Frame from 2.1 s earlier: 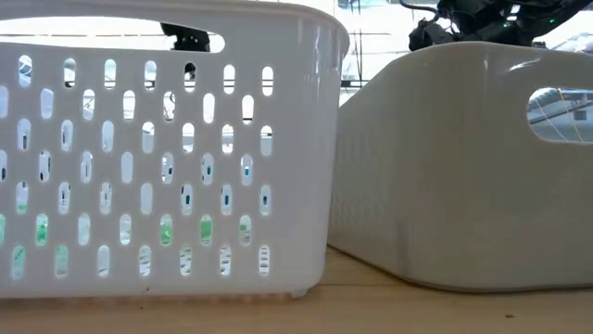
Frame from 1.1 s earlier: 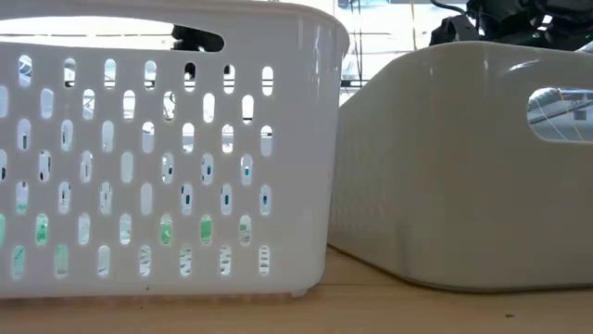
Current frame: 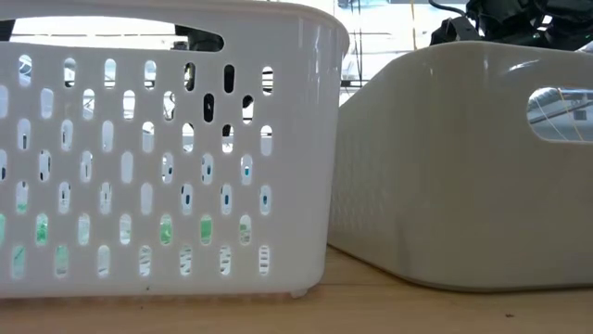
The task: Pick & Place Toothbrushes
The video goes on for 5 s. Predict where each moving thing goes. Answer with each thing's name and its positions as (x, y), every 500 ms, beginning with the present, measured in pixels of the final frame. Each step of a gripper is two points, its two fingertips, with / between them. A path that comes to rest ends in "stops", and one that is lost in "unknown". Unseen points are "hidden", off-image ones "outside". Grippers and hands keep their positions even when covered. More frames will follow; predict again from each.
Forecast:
left gripper: (209, 142)/(241, 139) (188, 137)/(226, 133) (211, 143)/(244, 141) (201, 150)/(238, 149) (199, 153)/(236, 152) (200, 154)/(236, 154) (202, 155)/(235, 155) (206, 156)/(233, 156) (209, 158)/(228, 158) (213, 158)/(224, 158) (214, 133)/(225, 131)

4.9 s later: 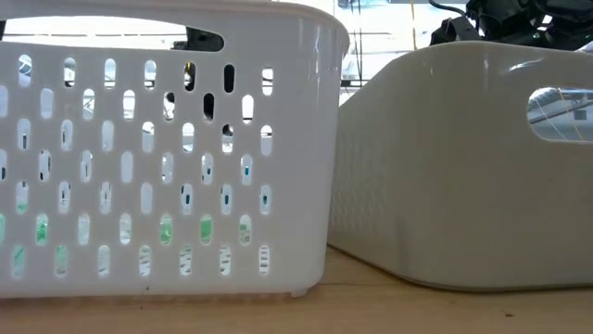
left gripper: (215, 135)/(226, 134) (209, 122)/(221, 121) (229, 155)/(240, 152) (243, 160)/(254, 157) (247, 163)/(259, 160) (250, 166)/(261, 162) (252, 165)/(263, 161) (255, 163)/(266, 159) (256, 162)/(267, 158) (252, 164)/(263, 161) (248, 167)/(259, 163)

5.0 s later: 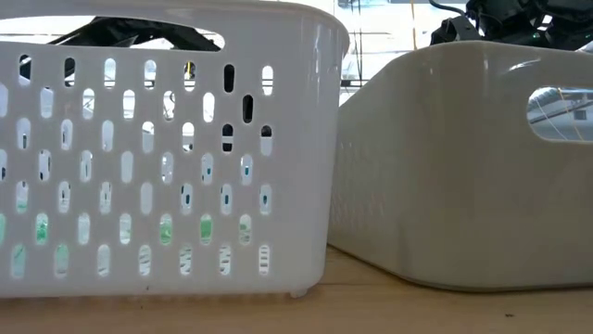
left gripper: (248, 167)/(259, 163) (235, 167)/(257, 163) (213, 162)/(241, 159) (195, 155)/(222, 153) (178, 148)/(202, 146) (156, 135)/(181, 134) (155, 113)/(181, 110) (204, 126)/(226, 124) (224, 142)/(246, 140) (224, 153)/(246, 151) (225, 159)/(246, 157)

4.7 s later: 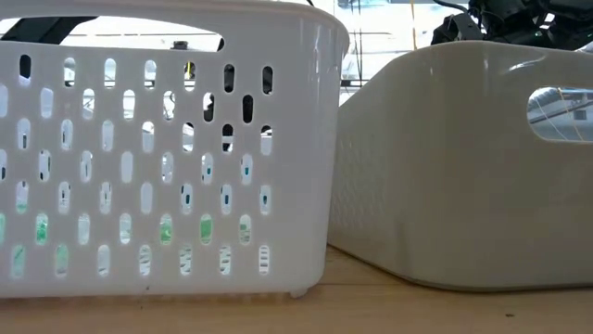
left gripper: (224, 158)/(246, 156) (226, 160)/(246, 158) (229, 160)/(244, 158) (223, 146)/(237, 145) (216, 133)/(231, 131) (215, 133)/(229, 131) (217, 141)/(230, 139) (218, 150)/(231, 148) (212, 138)/(225, 136) (221, 155)/(234, 152) (224, 162)/(237, 160)

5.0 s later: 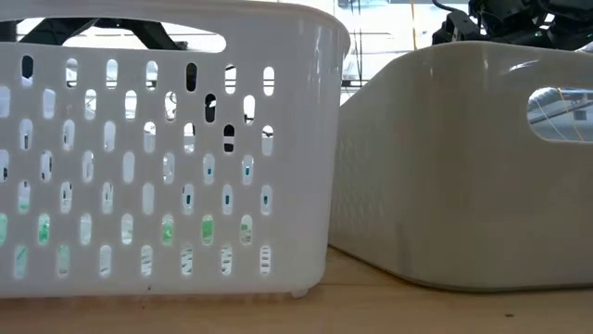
white perforated basket: (168, 148) (171, 148) (145, 135) (142, 146) (141, 148) (143, 146) (146, 142) (132, 148) (132, 148) (156, 148) (182, 150)
left gripper: (224, 162)/(237, 160) (224, 165)/(237, 162) (208, 164)/(221, 161) (208, 164)/(221, 161) (209, 164)/(222, 161) (208, 164)/(221, 162) (204, 165)/(217, 162) (193, 164)/(206, 161) (193, 164)/(206, 161) (204, 164)/(217, 161) (209, 164)/(222, 161)

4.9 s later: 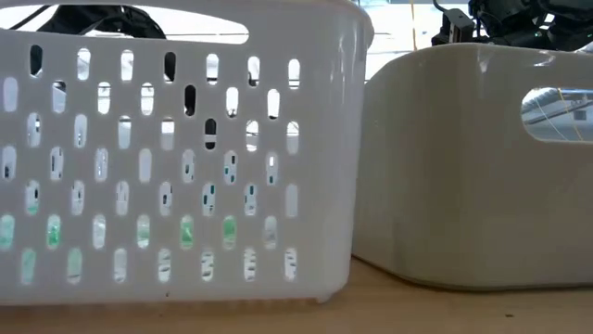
white perforated basket: (178, 149) (194, 151) (207, 153) stops
beige plastic bin: (466, 167) (477, 167) (485, 167) stops
left gripper: (208, 164)/(221, 161) (210, 164)/(223, 161) (212, 164)/(225, 161) (212, 164)/(227, 161) (207, 159)/(228, 156) (206, 151)/(231, 145) (208, 141)/(236, 132) (208, 130)/(240, 119) (197, 115)/(229, 107) (197, 103)/(229, 98) (219, 97)/(244, 92)
right gripper: (441, 106)/(469, 106) (441, 106)/(469, 106) (441, 106)/(469, 106) (441, 106)/(469, 106) (441, 106)/(469, 106) (438, 105)/(466, 105) (433, 105)/(461, 105) (428, 104)/(456, 104) (408, 100)/(436, 102) (372, 90)/(396, 98) (328, 91)/(350, 102)

